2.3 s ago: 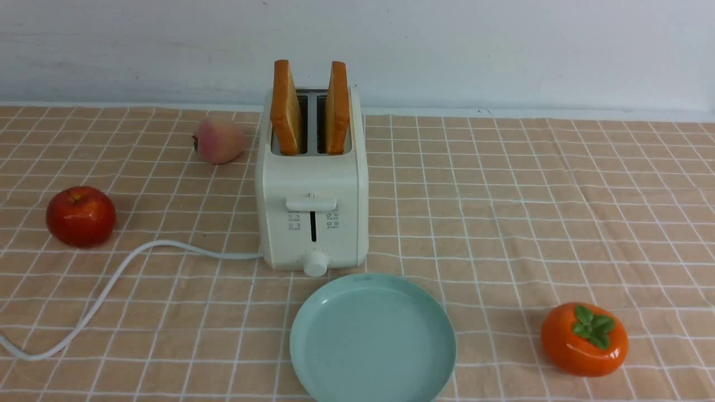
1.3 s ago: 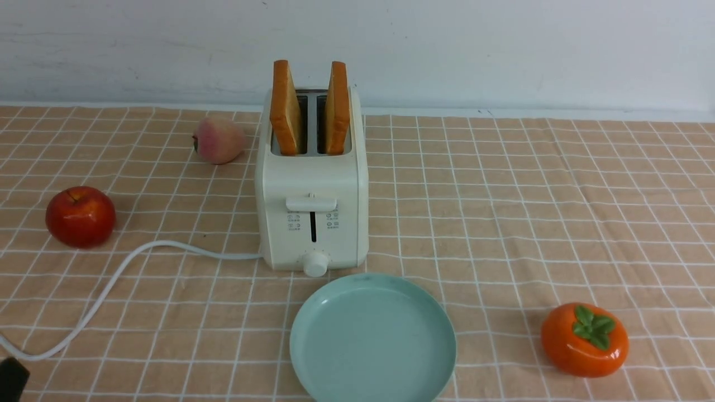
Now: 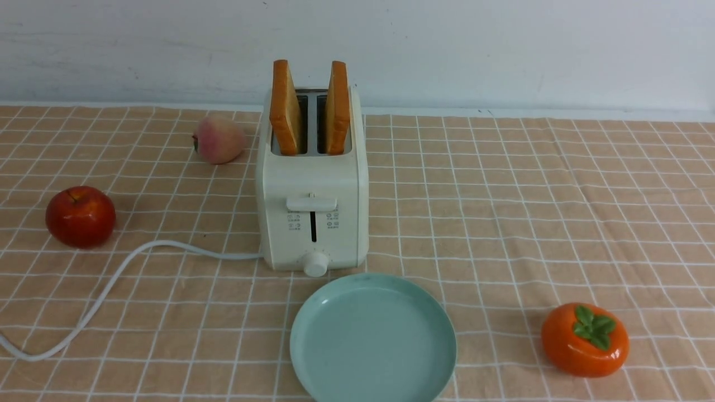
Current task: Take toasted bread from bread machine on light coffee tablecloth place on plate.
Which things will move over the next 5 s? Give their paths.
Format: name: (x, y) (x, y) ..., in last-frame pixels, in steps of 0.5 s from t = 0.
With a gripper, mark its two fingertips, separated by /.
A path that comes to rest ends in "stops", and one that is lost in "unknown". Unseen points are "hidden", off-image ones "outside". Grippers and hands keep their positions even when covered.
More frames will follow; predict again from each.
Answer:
toasted bread slice: (337, 109) (337, 109) (337, 105) (338, 85) (338, 65) (345, 150) (353, 260) (361, 328) (370, 332) (377, 336) (377, 336)
robot's left gripper: outside (29, 302)/(64, 284) (60, 326)/(95, 312) (55, 325)/(91, 312) (57, 322)/(92, 309) (47, 327)/(83, 314) (55, 307)/(90, 294) (61, 291)/(94, 278) (66, 285)/(99, 272) (220, 113)/(246, 111) (240, 70)/(277, 58)
robot's right gripper: outside (571, 191)/(597, 196) (354, 94)/(387, 98) (317, 105)/(354, 109) (337, 69)/(346, 69) outside (405, 244)/(414, 244) (368, 293)/(380, 298) (406, 284)/(460, 268) (585, 181)/(624, 163) (622, 206)/(654, 195)

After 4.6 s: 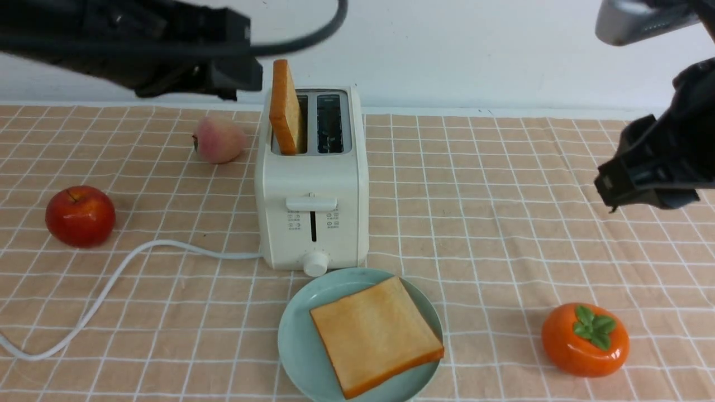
toasted bread slice: (286, 109) (285, 112) (283, 99) (294, 63) (380, 118) (383, 188) (386, 258) (388, 314) stops
robot's left gripper: (235, 84)/(260, 79) (249, 87)/(287, 75) (269, 127)/(295, 121) (238, 12)/(249, 8) (345, 151)/(354, 145) (370, 298)/(376, 292) (310, 309)/(359, 294) (172, 261)/(226, 257) (50, 293)/(50, 293) (33, 287)/(33, 287) (34, 283)/(34, 283)
robot's right gripper: (599, 194)/(633, 179) (627, 203)/(660, 192) (653, 191)/(688, 180) (655, 191)/(690, 179) (647, 181)/(678, 171) (643, 179)/(674, 169) (655, 189)/(687, 178) (635, 112)/(668, 105) outside (690, 364)/(690, 364) (683, 376)/(683, 376)

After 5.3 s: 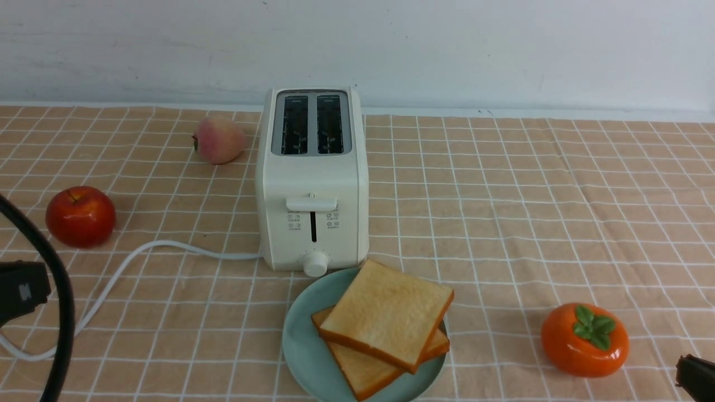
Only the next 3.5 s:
robot's left gripper: (34, 283)/(34, 283) outside outside outside outside stops
robot's right gripper: (682, 377)/(684, 376) (682, 377)/(685, 376) (682, 377)/(685, 376) (681, 377)/(686, 376) (681, 378)/(686, 377) (680, 378)/(687, 376) outside outside

